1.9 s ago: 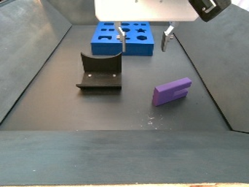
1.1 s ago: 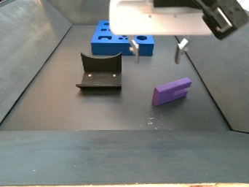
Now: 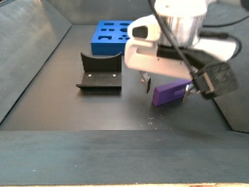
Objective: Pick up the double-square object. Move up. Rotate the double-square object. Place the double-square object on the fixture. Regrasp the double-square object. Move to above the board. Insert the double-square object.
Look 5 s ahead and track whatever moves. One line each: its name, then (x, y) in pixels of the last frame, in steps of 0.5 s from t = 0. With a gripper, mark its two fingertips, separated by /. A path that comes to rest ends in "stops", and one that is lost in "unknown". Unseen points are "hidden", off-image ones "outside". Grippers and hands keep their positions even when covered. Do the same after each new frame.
purple double-square block: (172, 91) (167, 91) (166, 93) (164, 90) (168, 77) (172, 65) (174, 64) (177, 65) (179, 67) (181, 69) (181, 71)
gripper: (150, 93)/(181, 101) (157, 97)/(171, 101) (156, 99)/(170, 103) (155, 97)/(169, 101) (158, 83)/(173, 88) (161, 72)/(175, 75) (162, 70)/(174, 75) (164, 69)/(173, 76) (166, 69)/(171, 77) (168, 69)/(168, 77) (170, 69)/(166, 76)

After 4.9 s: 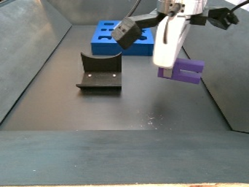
purple double-square block: (181, 70) (180, 72) (178, 73) (175, 74) (172, 78) (170, 87) (169, 90) (169, 90) stops
gripper: (170, 69)/(166, 76) (172, 70)/(164, 76) (174, 71)/(162, 75) (175, 72)/(161, 73) (175, 76)/(161, 77) (171, 87)/(159, 88) (171, 88)/(158, 88) (171, 88)/(158, 88) (179, 85)/(150, 87) (183, 73)/(152, 74) (188, 57)/(155, 60)

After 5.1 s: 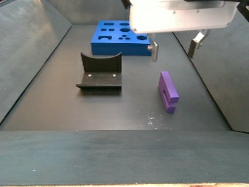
gripper: (188, 57)/(156, 61) (183, 58)/(159, 67) (179, 56)/(163, 70) (173, 55)/(169, 72) (168, 55)/(175, 72) (163, 55)/(181, 71) (159, 57)/(185, 70) (156, 59)/(188, 67) (155, 61)/(188, 64) (155, 63)/(188, 62) (154, 74)/(185, 73)

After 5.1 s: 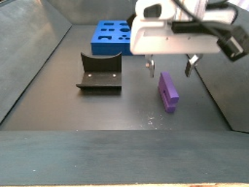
purple double-square block: (168, 92) (168, 92) (169, 89) (172, 81) (174, 73) (177, 62) (182, 43) (182, 27) (168, 18) (155, 9) (137, 13)
gripper: (153, 77)/(184, 76) (152, 87)/(180, 87) (151, 90)/(179, 90) (158, 89)/(171, 89) (160, 77)/(174, 77) (163, 64)/(177, 64) (167, 46)/(183, 46) (164, 27)/(182, 28) (152, 19)/(171, 20) (137, 13)/(157, 14) (123, 15)/(141, 16)

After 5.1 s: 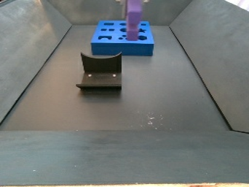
purple double-square block: (133, 14) (119, 19) (107, 21) (100, 27) (101, 51) (101, 58) (100, 64) stops
gripper: (121, 16)/(138, 17) (109, 17)/(124, 18) (99, 16)/(114, 17) (94, 25)/(108, 25) (95, 48)/(108, 47) (94, 58)/(106, 58) (85, 55)/(113, 55) (81, 36)/(112, 36) (79, 15)/(112, 14) (82, 5)/(114, 3) (82, 8)/(114, 4)

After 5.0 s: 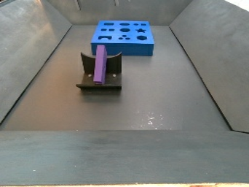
purple double-square block: (100, 64) (100, 64) (100, 64) (100, 64) (100, 64) (100, 64) (100, 64) (100, 64) (105, 60) (120, 45) (139, 24)
gripper: (82, 8)/(114, 4) (81, 9)/(114, 5) (82, 7)/(116, 5) (82, 6)/(116, 4) (81, 6)/(116, 3) (86, 30)/(118, 27) (88, 49)/(118, 47) (89, 63)/(117, 61) (100, 60)/(113, 59) (114, 43)/(128, 42) (131, 22)/(147, 21)

